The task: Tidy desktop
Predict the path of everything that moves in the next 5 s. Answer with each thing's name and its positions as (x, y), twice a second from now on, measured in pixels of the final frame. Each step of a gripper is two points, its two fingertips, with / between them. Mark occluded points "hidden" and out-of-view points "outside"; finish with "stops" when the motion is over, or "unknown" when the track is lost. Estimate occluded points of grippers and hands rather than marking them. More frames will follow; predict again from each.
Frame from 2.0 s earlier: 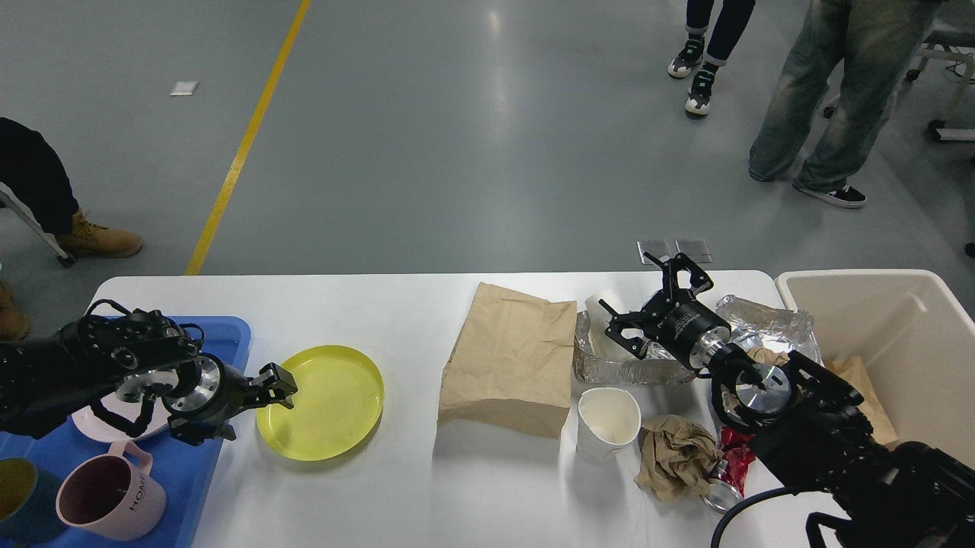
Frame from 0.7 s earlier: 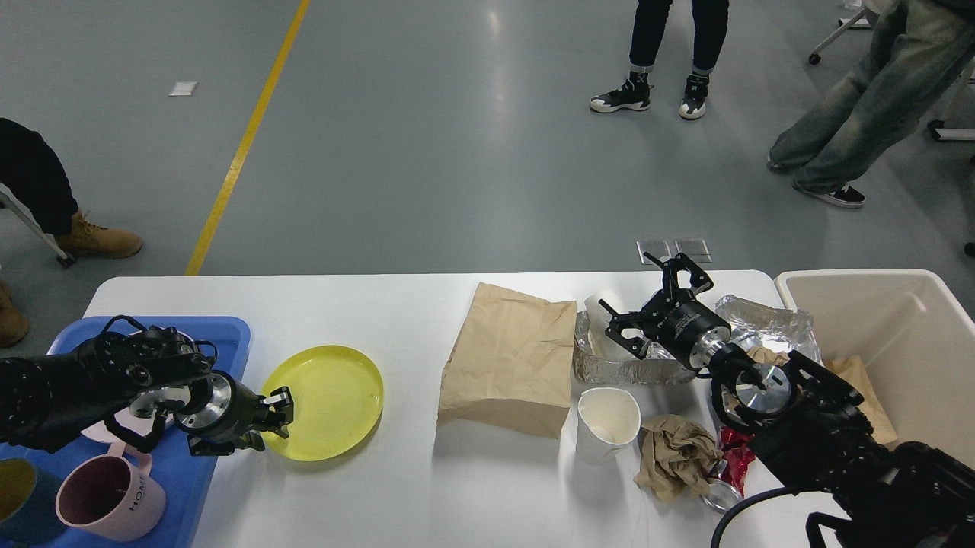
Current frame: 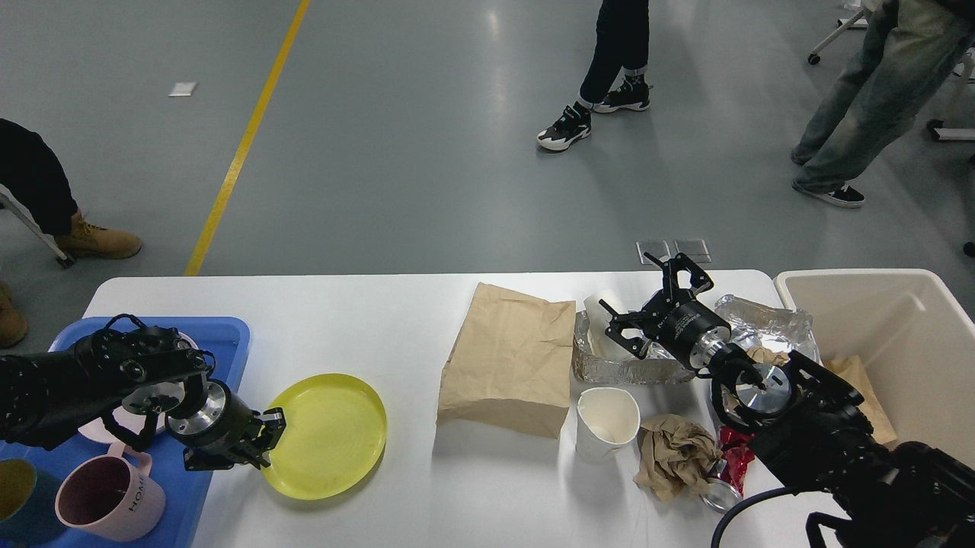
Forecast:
yellow plate: (323, 435) (271, 337) (199, 202) (125, 82) (78, 207) (75, 295) (118, 366) (126, 373) (127, 374) (140, 383) (143, 385)
robot's left gripper: (261, 463)/(261, 463) (229, 406)/(229, 406) (80, 204)/(80, 204) (10, 68)/(10, 68) outside outside (41, 390)/(41, 390) (50, 398)/(50, 398) (44, 393)/(44, 393) (59, 388)/(35, 399) (88, 348)/(22, 377)

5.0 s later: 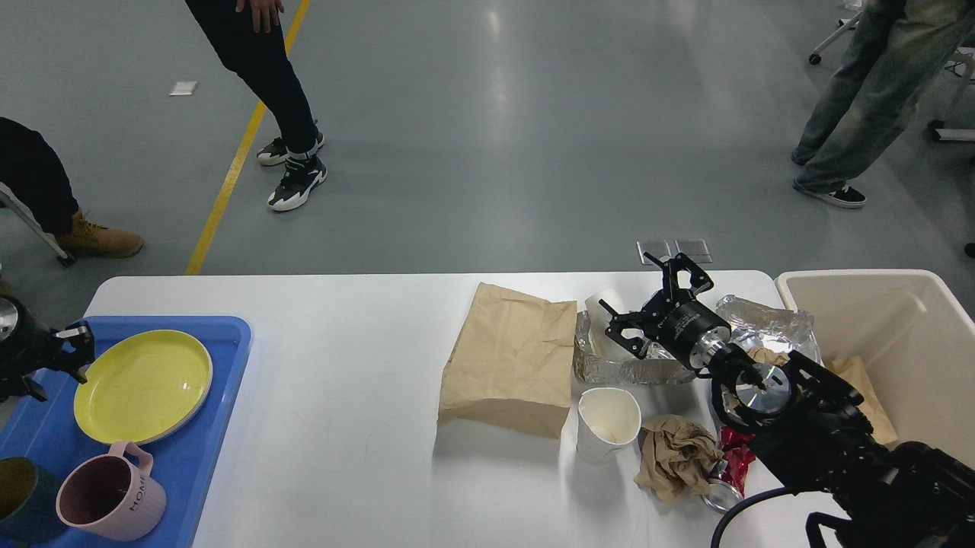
robot's left gripper: (86, 355)/(23, 382) (38, 239)/outside (73, 150)/(35, 210) (55, 90)/(97, 157) (15, 77)/(77, 137) (205, 149)/(250, 198) (257, 186)/(308, 222) (273, 198)/(324, 231) (244, 201)/(302, 226) stops

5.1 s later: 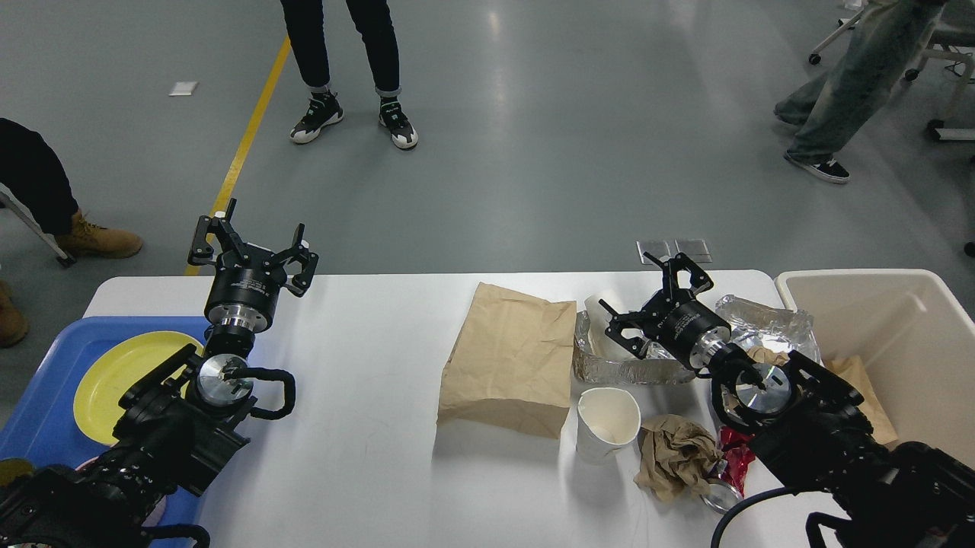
robot's right gripper: (639, 253)/(600, 297) (639, 253)/(600, 297) (639, 253)/(600, 297) (634, 211)/(593, 256) (628, 178)/(587, 226) (694, 71)/(644, 126) outside/(751, 40) (809, 1)/(865, 51) (718, 109)/(795, 126) (696, 103)/(776, 112) (787, 166)/(883, 164)

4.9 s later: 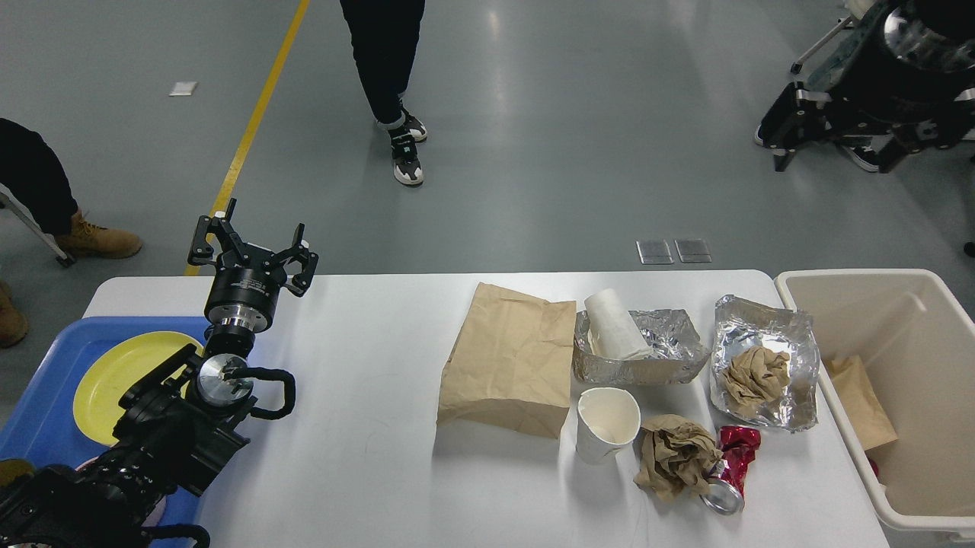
white paper cup: (606, 423) (606, 423) (606, 423) (606, 423) (606, 423) (606, 423) (606, 423) (606, 423) (606, 423) (606, 423) (596, 447)
robot's right gripper: (773, 163)/(866, 163) (832, 68)/(949, 57) (809, 66)/(931, 46) (776, 139)/(889, 121) (796, 156)/(907, 144) (714, 295)/(802, 286) (564, 313)/(633, 332) (555, 342)/(616, 363) (537, 353)/(595, 367) (520, 369)/(575, 384) (542, 404)/(542, 404)

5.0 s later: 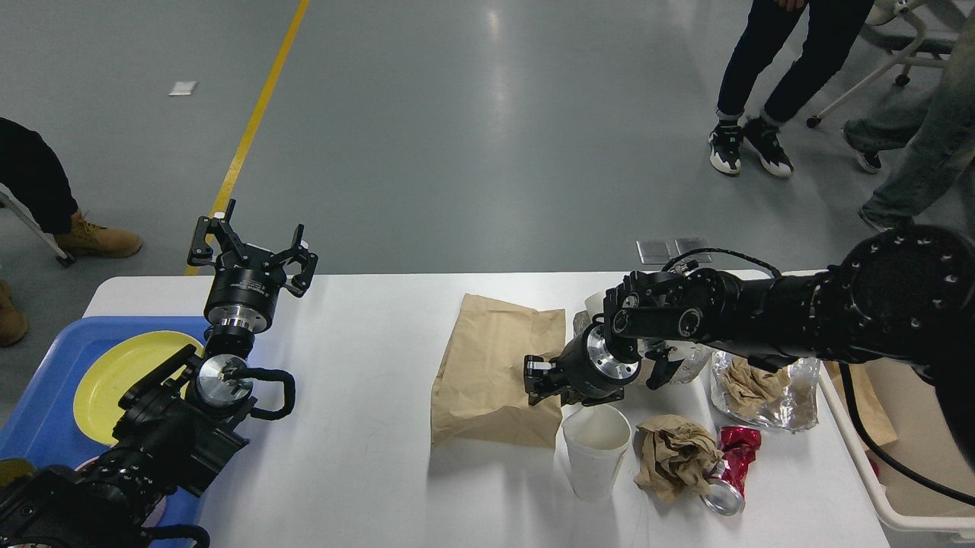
brown paper bag: (498, 373) (492, 347) (551, 233) (728, 127) (967, 299) (944, 422) (911, 437) (882, 442) (874, 441) stops
white paper cup: (596, 449) (637, 516) (637, 528) stops
robot's right gripper: (541, 403)/(541, 403) (527, 351)/(527, 351) (593, 238)/(593, 238) (785, 119)/(785, 119) outside outside (928, 463)/(928, 463) (891, 433)/(967, 438) (940, 280)/outside (680, 123)/(768, 95) (715, 135)/(803, 121)

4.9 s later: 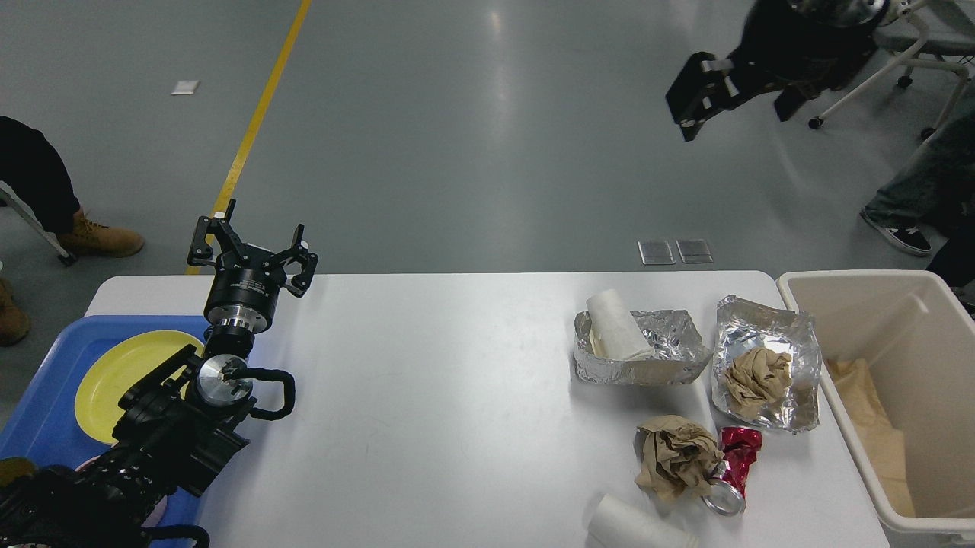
foil tray: (640, 349) (640, 349) (640, 349) (640, 349) (640, 349) (634, 349) (612, 369) (592, 377) (631, 390) (653, 327) (715, 323)
white paper cup: (615, 326) (615, 326) (615, 326) (615, 326) (615, 326) (614, 327) (591, 387) (572, 390) (610, 372) (636, 326) (693, 333)
robot's right gripper: (679, 133)/(765, 112) (705, 313)/(780, 300) (674, 348)/(730, 377) (650, 314)/(686, 358) (662, 343)/(697, 381) (676, 367)/(676, 367) (668, 380)/(668, 380) (650, 381)/(650, 381) (694, 369)/(694, 369) (717, 291)/(717, 291) (788, 287)/(788, 287)

